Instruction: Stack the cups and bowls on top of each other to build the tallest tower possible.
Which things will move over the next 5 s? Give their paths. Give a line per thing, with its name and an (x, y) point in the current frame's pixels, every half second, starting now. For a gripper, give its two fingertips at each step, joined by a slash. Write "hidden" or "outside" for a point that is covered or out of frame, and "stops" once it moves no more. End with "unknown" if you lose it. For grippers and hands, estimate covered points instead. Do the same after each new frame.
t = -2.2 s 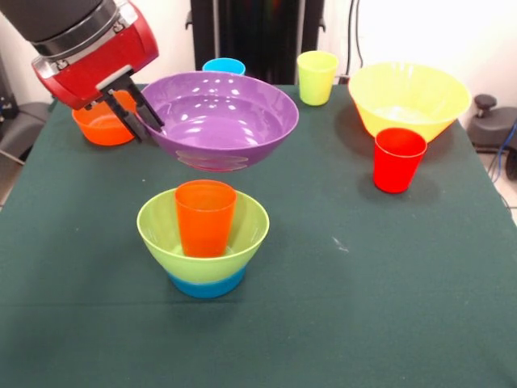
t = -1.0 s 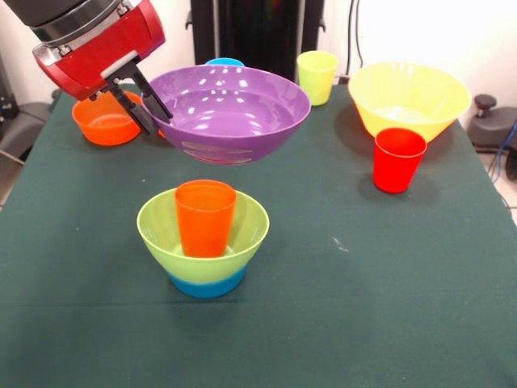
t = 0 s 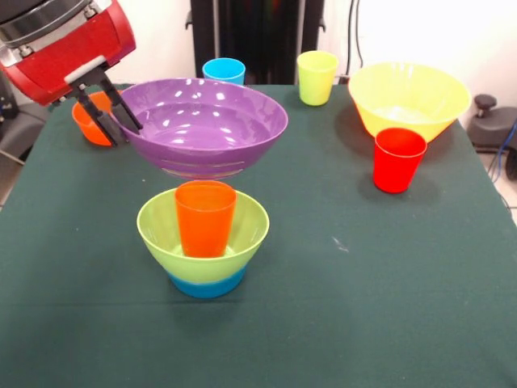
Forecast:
purple bowl: (200, 128) (200, 135) (201, 126) (206, 121) (209, 120) (214, 119) (218, 119) (218, 124) (216, 132) (212, 144) (215, 156)
gripper: (131, 138)/(131, 138) (135, 144)/(135, 144) (139, 137)/(139, 137) (146, 133)/(146, 133) (150, 132)/(150, 132) (155, 130)/(155, 130) (160, 130)/(160, 130) (158, 135)/(158, 135) (156, 138)/(156, 138) (150, 149)/(150, 149) (159, 170)/(159, 170)

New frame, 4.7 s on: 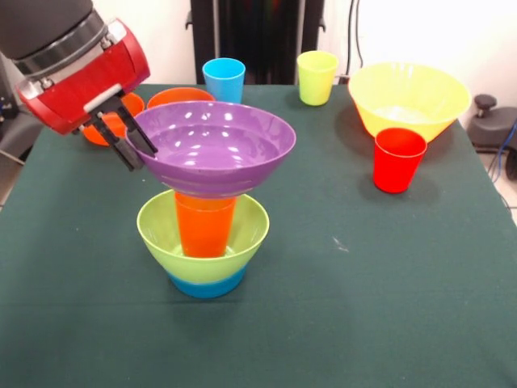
purple bowl: (211, 149) (218, 161) (215, 167) (214, 168) (213, 169) (212, 171) (208, 176) (203, 178) stops
gripper: (149, 158)/(149, 158) (162, 174)/(162, 174) (165, 183)/(165, 183) (164, 184)/(164, 184) (163, 185)/(163, 185) (163, 186)/(163, 186) (160, 189)/(160, 189) (149, 197)/(149, 197) stops

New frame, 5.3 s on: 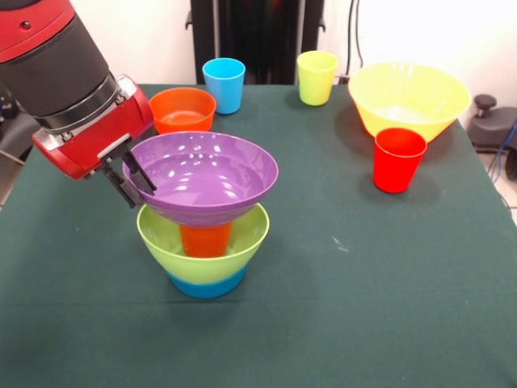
gripper: (149, 197)/(149, 197) (151, 196)/(151, 196) (146, 194)/(146, 194) (147, 194)/(147, 194) (147, 194)/(147, 194) (146, 197)/(146, 197) (149, 197)/(149, 197) (149, 187)/(149, 187) (146, 184)/(146, 184) (156, 184)/(156, 184) (174, 172)/(143, 194)

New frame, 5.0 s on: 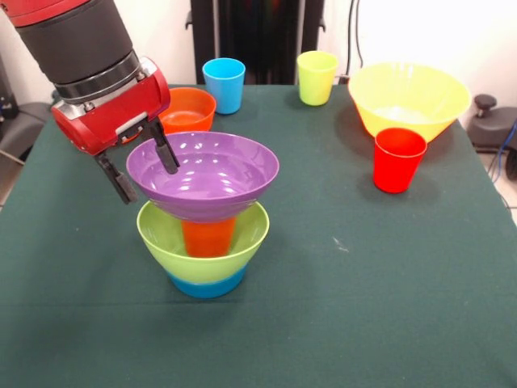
gripper: (174, 172)/(143, 194) (175, 172)/(144, 194) (158, 160)/(125, 180) (124, 125)/(85, 144) (93, 52)/(50, 67) outside outside outside outside outside outside/(134, 14)

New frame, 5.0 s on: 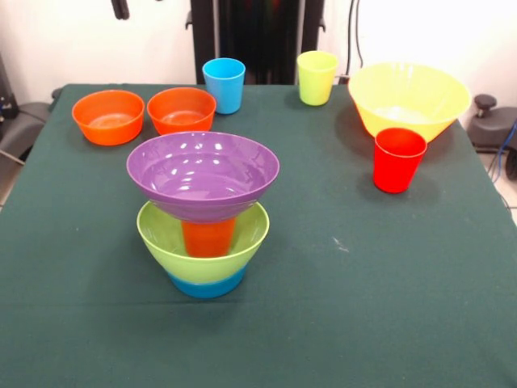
gripper: outside/(134, 14) (166, 13)/(142, 27) (170, 31)/(148, 44) (181, 39)/(161, 50) (207, 46)/(187, 56) (220, 51)/(200, 60) (216, 53)/(195, 61) (208, 54)/(187, 61) (211, 60)/(190, 66) (221, 54)/(200, 60) (223, 52)/(203, 59)

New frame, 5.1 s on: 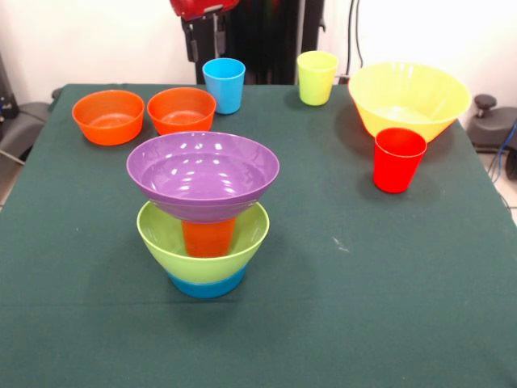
gripper: (223, 52)/(203, 58) (224, 51)/(204, 58) (230, 52)/(210, 59) (233, 55)/(214, 62) (232, 55)/(213, 62) (233, 55)/(214, 62) (235, 56)/(215, 63) (235, 50)/(215, 56) (239, 49)/(220, 55) (255, 54)/(237, 61) (260, 53)/(242, 60)

